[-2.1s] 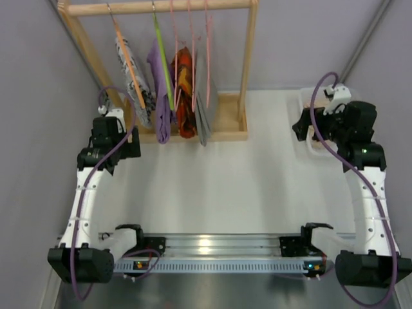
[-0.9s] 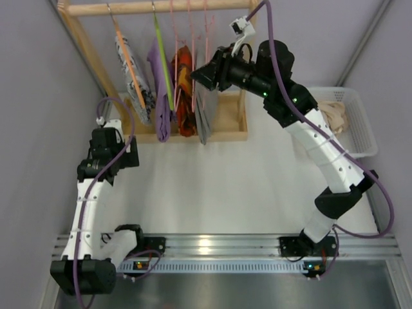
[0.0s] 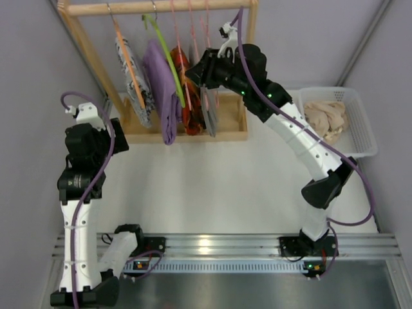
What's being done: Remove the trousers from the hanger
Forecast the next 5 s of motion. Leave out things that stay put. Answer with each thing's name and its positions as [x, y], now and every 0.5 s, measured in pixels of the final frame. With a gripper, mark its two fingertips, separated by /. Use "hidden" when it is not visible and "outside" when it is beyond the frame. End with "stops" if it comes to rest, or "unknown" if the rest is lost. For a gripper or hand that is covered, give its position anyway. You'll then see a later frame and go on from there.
grey trousers: [206, 94] [206, 94] [205, 93] [206, 90] [205, 87] [203, 83] [202, 80] [202, 75] [202, 74] [208, 89] [212, 114]
pink wire hanger: [198, 58] [197, 58] [194, 58] [192, 57] [193, 57] [194, 57] [195, 56] [196, 53] [205, 56] [212, 68] [214, 85]
pink wire hanger: [182, 58] [180, 58] [176, 58] [175, 58] [178, 58] [181, 58] [182, 58] [183, 58] [179, 58] [173, 58] [169, 58]
robot's left gripper: [93, 141]/[121, 136] [94, 141]/[122, 136] [94, 141]/[122, 136] [95, 143]/[123, 138] [96, 143]/[123, 139] [97, 143]/[124, 139] [98, 143]/[125, 138] [99, 143]/[126, 138] [102, 141]/[129, 138] [120, 140]/[144, 143] [145, 134]/[159, 139]
robot's right gripper: [185, 72]/[192, 72] [194, 56]/[203, 56] [191, 64]/[199, 65] [182, 71]/[186, 72] [183, 69]/[186, 69] [188, 68]/[188, 68] [188, 68]/[188, 68] [190, 63]/[190, 63] [198, 64]/[198, 64] [212, 92]/[212, 92] [215, 112]/[215, 112]

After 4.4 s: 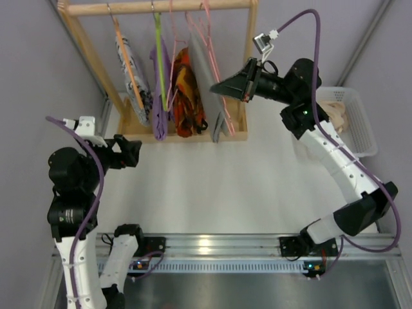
grey trousers: [208, 86] [212, 111] [215, 123] [219, 122] [220, 120] [219, 120] [213, 123] [210, 121] [214, 124] [212, 130] [208, 124]
pink wire hanger: [212, 66] [214, 83] [216, 93] [220, 92] [222, 90] [222, 93] [216, 98] [212, 100] [212, 97] [208, 94] [203, 88]
robot's left gripper: [115, 139]/[140, 142] [142, 136]/[158, 142] [162, 107]/[170, 106] [198, 90]/[206, 91] [232, 87]/[240, 87] [236, 82]/[238, 81] [233, 96]/[233, 96] [228, 93]/[228, 93] [229, 89]/[229, 90] [223, 83]/[223, 83] [218, 75]/[218, 75]
robot's right gripper: [211, 88]/[211, 88] [215, 111]/[215, 111] [219, 112]/[219, 112] [221, 110]/[221, 110] [222, 109]/[222, 109] [222, 109]/[222, 109] [225, 102]/[227, 97] [246, 123]/[251, 119] [232, 145]/[234, 151] [231, 143]/[229, 153] [220, 148]/[217, 161]

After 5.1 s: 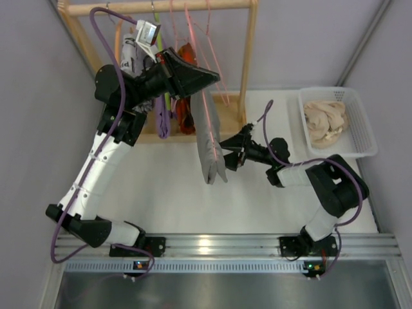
grey trousers: [207, 124] [207, 125] [203, 126] [210, 130] [217, 134] [234, 123] [295, 106] [386, 85] [365, 93] [373, 84] [356, 103]
pink wire hanger: [202, 87] [202, 87] [199, 85] [199, 90] [200, 95] [201, 102] [199, 112] [198, 115] [198, 116] [196, 110] [195, 111]
robot's left gripper: [218, 75]/[218, 75] [218, 74]/[218, 75] [217, 73]/[217, 74] [217, 81]/[217, 81] [215, 90]/[215, 90] [214, 94]/[214, 94] [215, 105]/[215, 105] [215, 108]/[215, 108] [214, 109]/[214, 109] [213, 105]/[213, 105] [213, 105]/[213, 105]
robot's right gripper: [218, 144]/[215, 159] [215, 127]/[209, 144] [210, 135]/[210, 137] [231, 118]/[231, 118] [252, 99]/[252, 99] [272, 80]/[272, 80] [354, 35]/[354, 35] outside outside outside [386, 51]/[386, 51]

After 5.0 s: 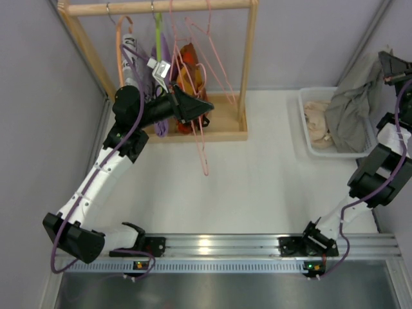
grey trousers: [354, 105] [346, 116] [341, 122] stops
pink wire hanger: [195, 111] [193, 112] [196, 114] [205, 111] [210, 106] [211, 101] [212, 97] [237, 84] [239, 87] [236, 61] [239, 51]
robot's left gripper: [213, 105]/[213, 105] [208, 108]/[208, 108] [213, 113]/[213, 113] [223, 107]/[223, 108] [228, 96]/[229, 96] [228, 95]/[229, 96] [225, 96]/[228, 98] [210, 101]/[215, 107] [198, 101]/[205, 108] [190, 100]/[198, 108] [186, 101]/[194, 109]
robot's right gripper: [384, 52]/[384, 52] [359, 85]/[361, 89] [352, 82]/[364, 87] [304, 100]/[308, 90] [234, 107]/[235, 104] [214, 122]/[213, 118] [206, 119]/[206, 119] [232, 108]/[232, 108] [231, 107]/[231, 107] [228, 65]/[228, 65] [231, 50]/[231, 50]

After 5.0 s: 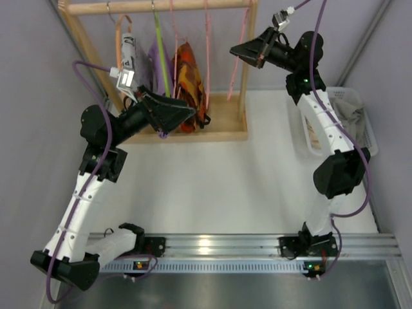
orange camouflage trousers: [191, 89] [191, 89] [191, 89] [191, 89] [191, 89] [191, 89] [191, 89] [191, 88] [191, 85] [190, 83] [198, 78]
robot's left gripper: [186, 101]/[194, 109] [181, 100]/[191, 106] [181, 100]/[190, 105] [181, 101]/[190, 105] [161, 82]/[179, 92] [162, 77]/[180, 83] [176, 64]/[185, 65] [171, 59]/[182, 59] [179, 60]/[190, 61] [184, 58]/[189, 58] [188, 58]/[189, 58]
robot's right gripper: [231, 49]/[231, 49] [233, 51]/[233, 51] [234, 49]/[234, 49] [226, 56]/[226, 57] [229, 69]/[235, 80] [249, 77]/[260, 75] [244, 82]/[255, 81] [244, 85]/[255, 84] [244, 89]/[255, 88] stops

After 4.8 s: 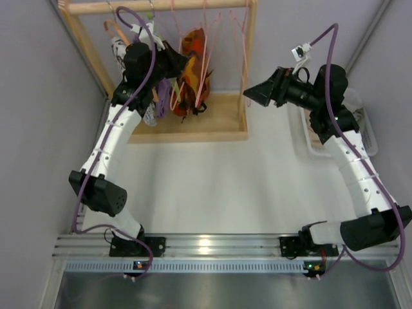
orange camouflage trousers: [193, 74] [204, 82] [199, 76] [192, 72] [183, 77] [181, 119] [177, 126] [172, 124] [169, 122] stops
pink wire hanger: [180, 57] [183, 57] [181, 52] [171, 55] [156, 69] [152, 103] [152, 104] [147, 96] [145, 90] stops
robot's left gripper: [187, 59]/[187, 59] [190, 57]/[191, 57] [188, 55]/[188, 54] [181, 48]/[182, 48] [165, 65]/[165, 65] [161, 108]/[162, 108] [160, 105]/[160, 105] [153, 94]/[154, 94] [153, 89]/[153, 88] stops
robot's right gripper: [244, 91]/[256, 90] [245, 93]/[256, 92] [245, 93]/[256, 93] [245, 93]/[256, 92] [245, 93]/[255, 92] [243, 108]/[253, 101] [206, 149]/[220, 129] [186, 148]/[202, 128] [171, 142]/[189, 124] [165, 133]/[181, 117] [164, 126]/[179, 114]

